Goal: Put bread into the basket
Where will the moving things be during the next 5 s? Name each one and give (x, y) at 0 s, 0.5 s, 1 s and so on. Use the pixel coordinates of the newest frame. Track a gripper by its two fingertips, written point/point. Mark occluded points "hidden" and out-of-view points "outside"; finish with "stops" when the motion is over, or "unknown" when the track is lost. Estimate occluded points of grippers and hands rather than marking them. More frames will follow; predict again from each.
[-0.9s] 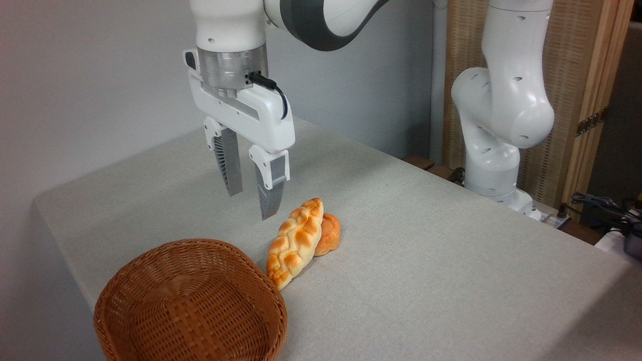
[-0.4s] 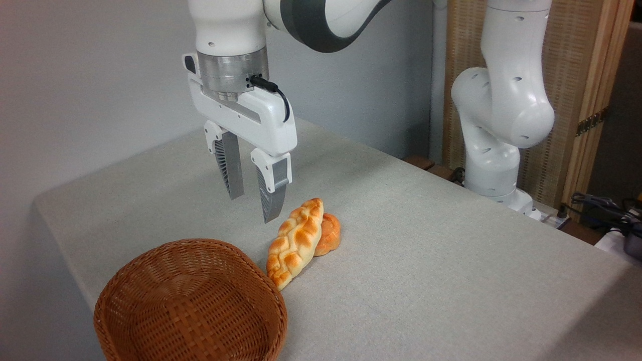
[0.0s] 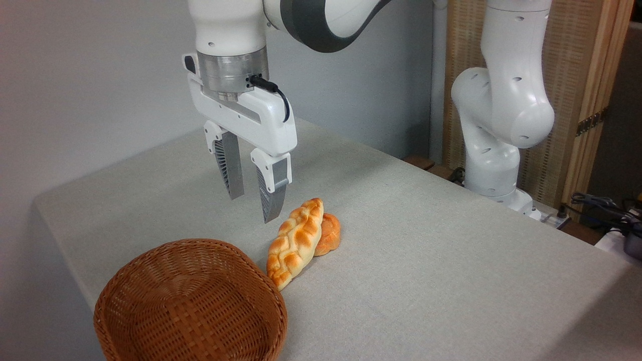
long braided bread: (295, 244) (295, 244) (295, 244) (295, 244) (295, 244) (295, 244) (293, 241) (286, 222) (246, 221) (188, 257) (188, 303)
robot gripper: (237, 198)/(271, 221) (242, 198)/(276, 221) (262, 208)/(297, 229) (269, 226)/(302, 246) (276, 244)/(308, 264) (278, 246)/(304, 261) (279, 243)/(299, 255) (273, 222)/(291, 231) (233, 218)/(252, 228) (178, 251)/(195, 263) (163, 265)/(190, 292)

